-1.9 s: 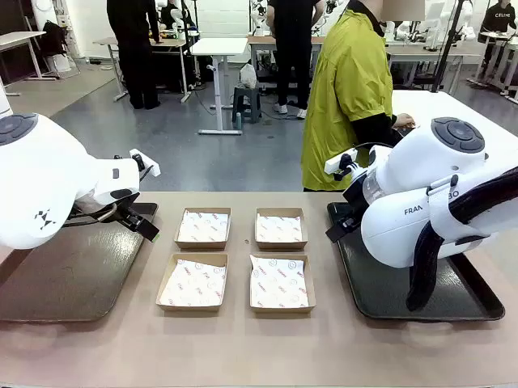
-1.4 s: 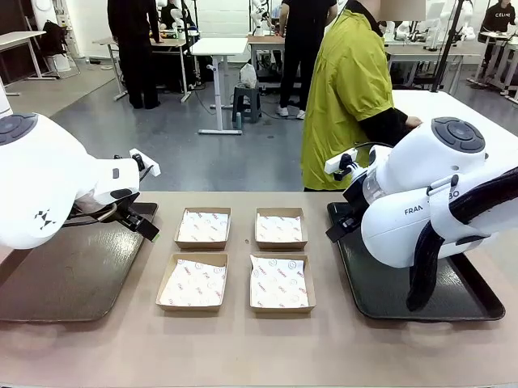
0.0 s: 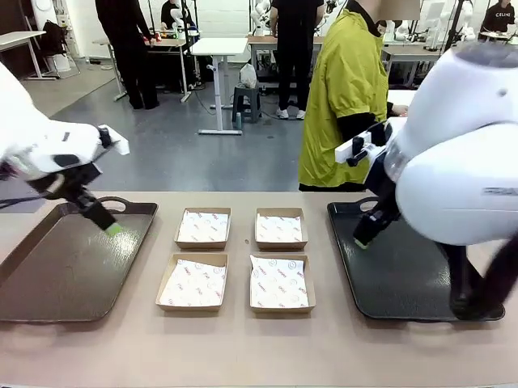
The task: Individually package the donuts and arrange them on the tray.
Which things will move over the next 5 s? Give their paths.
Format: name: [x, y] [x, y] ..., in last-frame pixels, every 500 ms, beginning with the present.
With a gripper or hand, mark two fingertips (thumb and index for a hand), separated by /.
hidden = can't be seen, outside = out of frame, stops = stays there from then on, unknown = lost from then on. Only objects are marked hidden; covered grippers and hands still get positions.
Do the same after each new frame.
black serving tray: hidden [409, 125] [387, 130] [354, 131] [296, 132] [255, 132] [243, 140] [237, 150] [232, 159] [228, 160] [227, 159]
red glazed donut: hidden [406, 113] [386, 116] [354, 120] [307, 122] [275, 123] [265, 130] [259, 138] [254, 145] [250, 146] [248, 145]
yellow sprinkled donut: hidden hidden [368, 123] [328, 122] [275, 119] [243, 119] [230, 126] [221, 135] [212, 143] [208, 145] [206, 145]
purple sprinkled donut: hidden hidden [395, 130] [346, 132] [279, 130] [236, 129] [222, 138] [214, 150] [207, 160] [204, 162] [203, 163]
chocolate sprinkled donut: hidden hidden hidden [365, 129] [313, 131] [270, 133] [261, 142] [257, 154] [254, 163] [251, 163] [249, 163]
hand on the left: outside outside [363, 134]/[356, 138] [314, 131]/[306, 135] [253, 125]/[246, 128] [216, 122]/[209, 124] [199, 131]/[192, 132] [185, 141]/[178, 144] [173, 150]/[167, 153] [170, 153]/[164, 156] [169, 154]/[162, 158]
hand on the right: [407, 111]/[409, 115] [406, 106]/[411, 109] [403, 111]/[410, 113] [384, 124]/[392, 125] [336, 131]/[343, 134] [301, 135]/[309, 139] [293, 143]/[302, 147] [292, 151]/[300, 156] [290, 158]/[299, 162] [286, 158]/[295, 162] [283, 156]/[292, 160]
robot's left gripper: [120, 233]/[97, 212] [74, 234]/[54, 209] [72, 226]/[53, 217] [29, 182]/[38, 213] outside/[1, 215] outside stops
robot's right gripper: [388, 220]/[358, 243] [425, 211]/[392, 240] [424, 217]/[391, 221] [462, 202]/[456, 167] [493, 234]/[498, 195] [503, 249]/[510, 215] stops

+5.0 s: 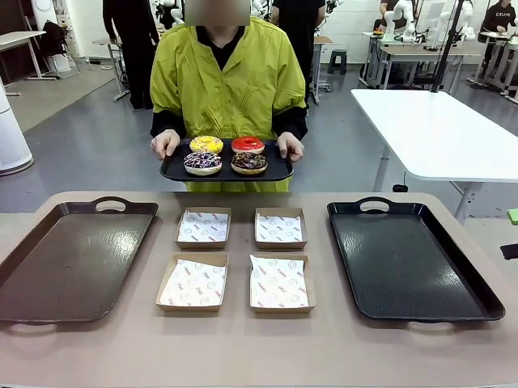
black serving tray: [227, 159] [236, 154] [241, 150] [242, 148] [241, 146] [239, 146] [237, 146] [241, 146] stops
red glazed donut: [248, 145] [257, 140] [261, 137] [262, 135] stops
yellow sprinkled donut: [206, 145] [216, 139] [223, 135] [224, 134] [223, 132] [221, 132] [219, 133] [222, 132] stops
purple sprinkled donut: [203, 163] [212, 156] [218, 151] [219, 149] [218, 147] [217, 147] [215, 148] [219, 147] stops
chocolate sprinkled donut: [249, 163] [257, 157] [261, 152] stops
paper-lined cardboard box: [281, 229] [281, 229] [281, 229] [281, 229] [281, 229] [281, 229] [281, 229] [281, 229] [281, 229] [281, 227] [276, 208]
hand on the left: [169, 154]/[162, 158] [180, 147]/[173, 151] [187, 142]/[180, 146] [189, 141]/[182, 145] [188, 139]/[181, 143] [187, 139]/[180, 143] [185, 140]/[179, 144] [189, 139]/[182, 143] stops
hand on the right: [283, 156]/[292, 160] [291, 151]/[299, 155] [295, 148]/[303, 152] [295, 146]/[303, 150] [294, 145]/[303, 149] [292, 145]/[300, 149] [289, 145]/[296, 149] outside outside outside [292, 141]/[299, 147]
robot's right gripper: [504, 253]/[510, 219] [443, 209]/[430, 175] [367, 208]/[337, 191] [351, 225]/[318, 217] [354, 225]/[321, 217] [347, 224]/[313, 221] [330, 229]/[297, 228] [310, 236]/[299, 236] [305, 232]/[304, 232] [304, 231]/[304, 231] [302, 216]/[301, 216]

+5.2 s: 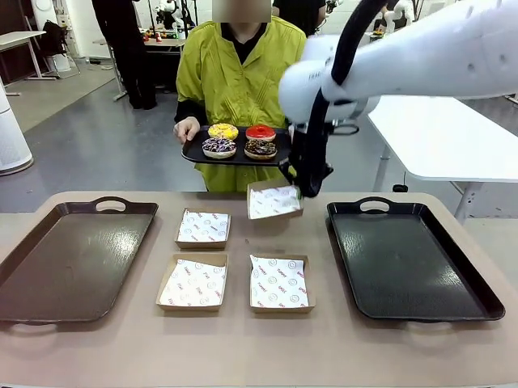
black serving tray: [241, 146] [240, 145] [239, 151] [241, 151] [243, 152] [244, 154] [245, 156] [239, 155] [233, 153] [239, 151] [248, 148]
red glazed donut: [260, 133] [259, 132] [257, 137] [255, 118] [256, 124] [261, 149] [266, 173] [309, 179] [351, 185] [362, 196] [364, 208]
yellow sprinkled donut: [223, 132] [221, 133] [220, 141] [222, 140] [224, 141] [224, 143] [225, 145] [219, 144] [214, 142] [220, 139] [228, 136]
purple sprinkled donut: [219, 147] [217, 147] [216, 155] [220, 155] [222, 156] [222, 158] [223, 161] [218, 159] [212, 156] [217, 153] [225, 150]
paper-lined cardboard box: [274, 200] [270, 169] [270, 170] [270, 170] [269, 170] [269, 172] [269, 173] [314, 177] [358, 182] [369, 193] [372, 205]
hand on the left: [189, 138]/[183, 142] [189, 129]/[179, 139] [261, 129]/[270, 135] [255, 115]/[270, 118] [244, 114]/[255, 117] [228, 121]/[230, 127] [212, 128]/[205, 137] [197, 139]/[190, 146] [181, 150]/[175, 155] [185, 148]/[179, 153] [193, 144]/[188, 148]
hand on the right: [292, 141]/[299, 147] outside outside outside outside outside outside outside [285, 149]/[293, 152] [291, 146]/[299, 151] [299, 143]/[307, 150]
robot's left gripper: outside outside outside outside outside outside outside outside [68, 143]/[46, 175] [141, 168]/[104, 180] [177, 197]/[141, 200]
robot's right gripper: [300, 198]/[300, 198] [296, 168]/[296, 168] [296, 168]/[296, 168] [296, 168]/[296, 168] [296, 168]/[296, 168] [296, 168]/[296, 168] [296, 168]/[296, 168] [300, 168]/[299, 168] [380, 173]/[380, 173] [400, 202]/[400, 202] [399, 207]/[398, 207]

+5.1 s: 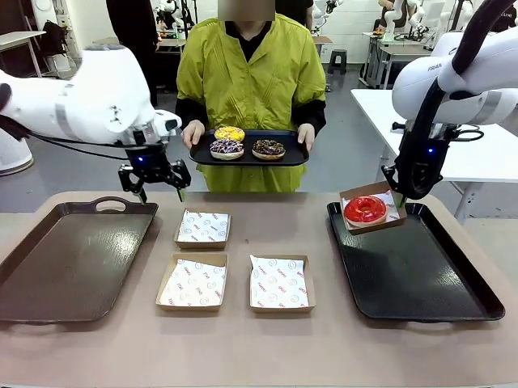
red glazed donut: [365, 211] [365, 211] [365, 211] [363, 215] [359, 222] [357, 221] [358, 224] stops
paper-lined cardboard box: [372, 208] [372, 208] [372, 208] [370, 212] [365, 219] [363, 218] [365, 221] [366, 224] stops
paper-lined cardboard box: [203, 229] [203, 229] [203, 229] [203, 229] [203, 229] [203, 229] [202, 229] [200, 229] [198, 220] [193, 199] [189, 183]
hand on the left: [195, 143]/[189, 147] [197, 141]/[190, 145] [197, 141]/[190, 145] [197, 141]/[191, 145] [197, 141]/[191, 145] [198, 141]/[192, 145] [198, 141]/[192, 145] [198, 141]/[192, 145] [198, 139]/[191, 144] [198, 133]/[188, 142] [208, 131]/[209, 139]
robot's left gripper: [183, 201]/[148, 203] [194, 219]/[162, 219] [194, 219]/[162, 218] [193, 219]/[161, 219] [195, 223]/[163, 222] [190, 227]/[167, 226] [185, 226]/[172, 225] [180, 226]/[178, 226] [179, 224]/[179, 224] [172, 199]/[172, 199] [165, 174]/[164, 174]
robot's right gripper: [399, 206]/[399, 206] [399, 206]/[399, 206] [399, 206]/[399, 206] [396, 210]/[396, 210] [390, 217]/[390, 217] [390, 217]/[387, 217] [396, 220]/[381, 218] [406, 218]/[373, 213] [406, 216]/[371, 209] [426, 204]/[398, 185] [495, 202]/[484, 167]

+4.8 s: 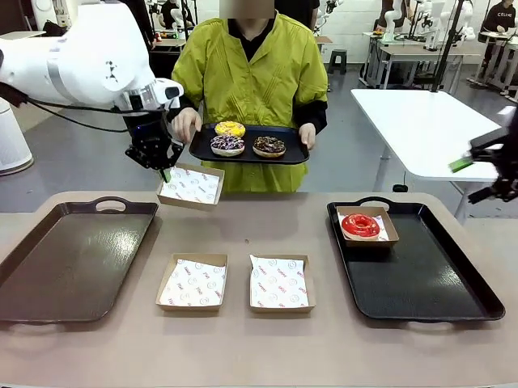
black serving tray: [249, 144] [249, 145] [248, 145] [250, 148] [251, 149] [251, 150] [243, 152] [239, 152] [241, 152] [246, 151] [251, 150]
yellow sprinkled donut: [230, 129] [231, 131] [223, 107] [204, 148] [195, 171] [193, 181] [193, 181] [163, 167] [135, 167] [121, 181] [106, 196]
purple sprinkled donut: [227, 145] [227, 147] [227, 148] [229, 151] [229, 153] [228, 154] [220, 153] [217, 153] [220, 153] [224, 151] [228, 150]
chocolate sprinkled donut: [269, 146] [269, 148] [268, 149] [270, 150] [270, 152] [270, 153] [262, 153] [259, 153] [262, 153] [266, 152] [270, 150]
paper-lined cardboard box: [191, 187] [186, 177] [186, 177] [186, 178] [186, 178] [187, 179] [187, 179] [156, 165] [127, 165] [112, 179] [97, 193]
hand on the left: [198, 129]/[186, 141] [222, 134]/[242, 135] [212, 109]/[235, 106] [216, 148]/[214, 150] [213, 148]/[203, 153] [206, 121]/[198, 128] [192, 140]/[184, 145] [186, 148]/[178, 152] [188, 147]/[181, 151] [193, 145]/[186, 150] [197, 144]/[191, 149]
hand on the right: [303, 142]/[309, 148] [303, 143]/[309, 149] [303, 144]/[308, 150] [303, 144]/[309, 150] [303, 144]/[309, 150] [303, 145]/[310, 151] [297, 148]/[303, 153] [294, 149]/[300, 155] [297, 149]/[303, 154] [301, 148]/[307, 153] [306, 146]/[312, 152]
robot's left gripper: [167, 181]/[167, 181] [162, 171]/[161, 171] [162, 171]/[162, 171] [162, 171]/[162, 171] [162, 171]/[162, 171] [162, 171]/[162, 171] [162, 171]/[162, 171] [143, 158]/[142, 158] [66, 162]/[66, 162] [59, 188]/[59, 188] [71, 187]/[71, 187]
robot's right gripper: [471, 201]/[452, 171] [510, 208]/[508, 171] [503, 214]/[503, 178] [507, 212]/[507, 176] [507, 212]/[507, 176] [507, 212]/[507, 176] [507, 212]/[507, 176] [488, 203]/[478, 171] [415, 205]/[387, 185] [375, 246]/[340, 238] [370, 255]/[336, 248]

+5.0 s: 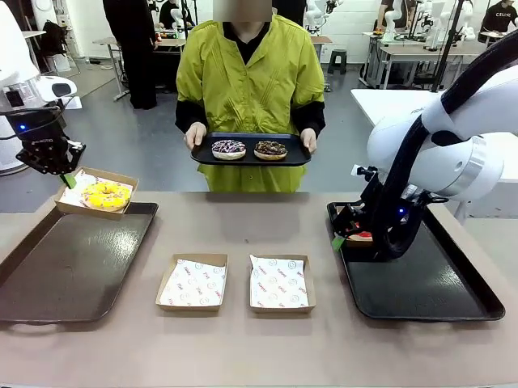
yellow sprinkled donut: [106, 196] [105, 199] [102, 208] [106, 220] [111, 222] [114, 223] [117, 225] stops
paper-lined cardboard box: [97, 193] [95, 197] [92, 205] [97, 217] [103, 220] [106, 222] [109, 223] stops
paper-lined cardboard box: [281, 284] [281, 284] [281, 284] [281, 284] [281, 284] [281, 284] [281, 284] [281, 284] [282, 285] [282, 285] [282, 221]
robot's left gripper: [71, 187]/[71, 187] [71, 188]/[71, 188] [68, 196]/[67, 196] [73, 211]/[73, 211] [80, 213]/[80, 213] [84, 216]/[84, 216] [98, 213]/[83, 215] [103, 211]/[84, 214] [110, 208]/[80, 211] [110, 206]/[78, 210] [83, 170]/[53, 190]
robot's right gripper: [370, 255]/[336, 248] [369, 254]/[335, 247] [349, 263]/[312, 261] [333, 273]/[294, 277] [333, 284]/[294, 288] [332, 285]/[293, 288] [322, 286]/[300, 287] [310, 283]/[306, 284] [307, 281]/[306, 281] [307, 280]/[306, 280] [311, 220]/[311, 220]

